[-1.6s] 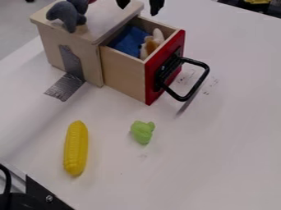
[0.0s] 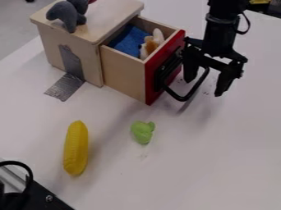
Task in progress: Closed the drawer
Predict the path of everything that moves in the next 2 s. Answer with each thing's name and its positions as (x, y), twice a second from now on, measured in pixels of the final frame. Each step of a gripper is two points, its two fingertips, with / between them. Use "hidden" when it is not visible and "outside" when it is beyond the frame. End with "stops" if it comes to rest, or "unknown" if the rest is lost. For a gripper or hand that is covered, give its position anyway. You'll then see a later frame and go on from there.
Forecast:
wooden drawer with red front: (141, 61) (139, 61) (137, 61) (124, 58) (112, 53)
robot gripper: (188, 82)/(217, 96) (186, 90)/(207, 100) (183, 98)/(196, 105) (172, 98)/(180, 102) (160, 92)/(168, 96)

